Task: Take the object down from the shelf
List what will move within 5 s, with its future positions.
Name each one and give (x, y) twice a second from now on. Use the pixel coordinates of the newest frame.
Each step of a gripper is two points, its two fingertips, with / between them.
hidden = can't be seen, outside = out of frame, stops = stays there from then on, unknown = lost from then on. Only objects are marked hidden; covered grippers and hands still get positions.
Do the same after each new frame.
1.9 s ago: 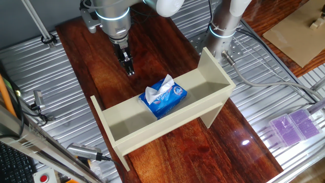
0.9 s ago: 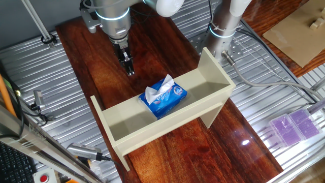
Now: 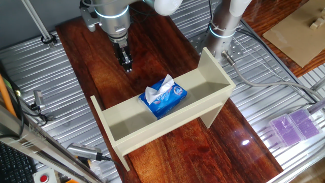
gripper: (128, 72)/(123, 62) (126, 68)/(125, 66) (125, 67)/(125, 67) (125, 67)/(125, 67) (125, 67)/(125, 67) (126, 67)/(126, 67) (125, 67)/(125, 67) (126, 60)/(126, 60) (127, 55)/(127, 55) stops

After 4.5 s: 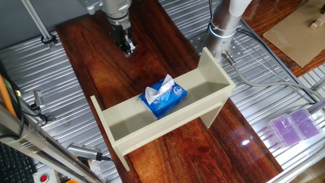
gripper: (127, 55)/(127, 55) (127, 54)/(127, 54) (131, 44)/(131, 44) (131, 44)/(131, 44) (132, 44)/(132, 44) (136, 46)/(136, 46) (146, 55)/(145, 54) (149, 56)/(144, 52) (156, 67)/(143, 58) (156, 74)/(145, 63) (159, 78)/(148, 66)

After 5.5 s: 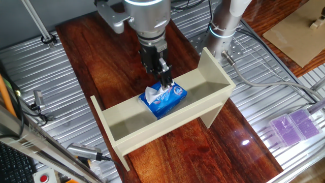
blue tissue pack: (163, 98) (163, 98) (163, 98) (163, 98) (163, 98) (163, 99) (163, 99) (162, 98) (158, 88) (152, 81) (151, 80)
gripper: (164, 87)/(150, 71) (165, 83)/(151, 68) (168, 88)/(155, 73) (169, 90)/(155, 76) (169, 95)/(155, 80) (167, 95)/(156, 83) (165, 94)/(157, 86) (161, 89)/(161, 88) (158, 79)/(158, 79) (151, 70)/(151, 70) (150, 68)/(150, 68)

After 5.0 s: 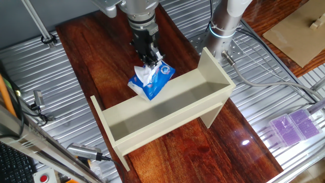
blue tissue pack: (151, 80) (151, 79) (139, 69) (135, 65) (127, 60) (125, 59) (124, 59) (121, 67) (120, 69) (123, 70) (124, 74)
gripper: (150, 68)/(150, 68) (149, 67)/(149, 67) (136, 55)/(136, 55) (133, 53)/(133, 53) (125, 49)/(125, 49) (123, 48)/(123, 48) (122, 48)/(122, 48) (119, 57)/(119, 57) (120, 58)/(120, 58) (122, 60)/(122, 60) (125, 65)/(125, 65)

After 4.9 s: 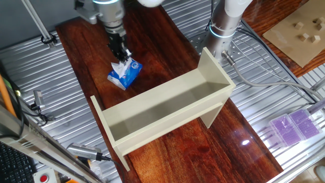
blue tissue pack: (124, 73) (125, 75) (125, 78) (125, 80) (126, 81) stops
gripper: (124, 65)/(124, 65) (125, 65)/(125, 65) (125, 65)/(125, 65) (123, 71)/(123, 71) (124, 73)/(124, 73) (125, 75)/(125, 75) (126, 76)/(125, 75) (127, 71)/(122, 68) (126, 69)/(119, 64) (123, 67)/(122, 66) (120, 64)/(120, 64)

